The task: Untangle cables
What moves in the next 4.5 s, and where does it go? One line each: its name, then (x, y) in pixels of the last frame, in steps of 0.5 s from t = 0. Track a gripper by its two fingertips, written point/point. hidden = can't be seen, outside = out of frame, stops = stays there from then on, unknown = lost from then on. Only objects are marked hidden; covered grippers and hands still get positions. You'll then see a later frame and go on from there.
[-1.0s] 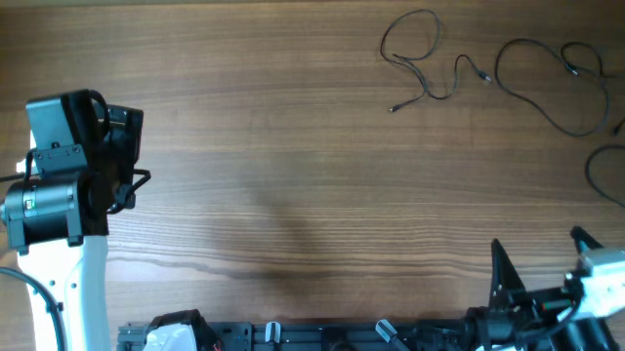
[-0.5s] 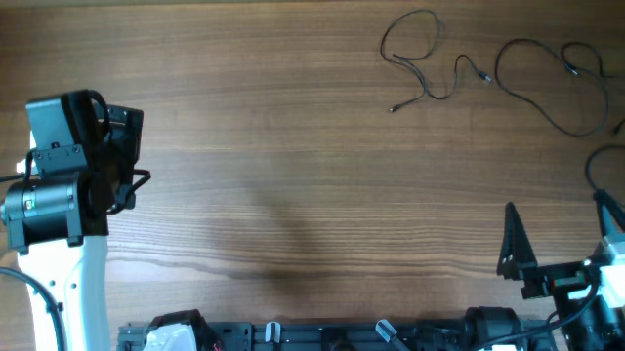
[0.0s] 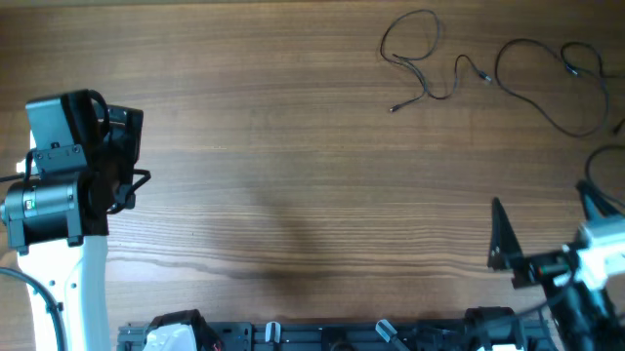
robot's left gripper: (123, 176)/(129, 118) (123, 176)/(129, 118) (123, 176)/(129, 118) (123, 176)/(129, 118) (123, 176)/(129, 118) (123, 176)/(129, 118) (122, 201)/(132, 143) (127, 273)/(143, 232) (140, 200)/(178, 180) (161, 187)/(206, 180)
robot's right gripper: (496, 199)/(578, 182) (453, 188)/(516, 175) (444, 183)/(500, 174) (454, 180)/(510, 176) (463, 177)/(517, 179) stops

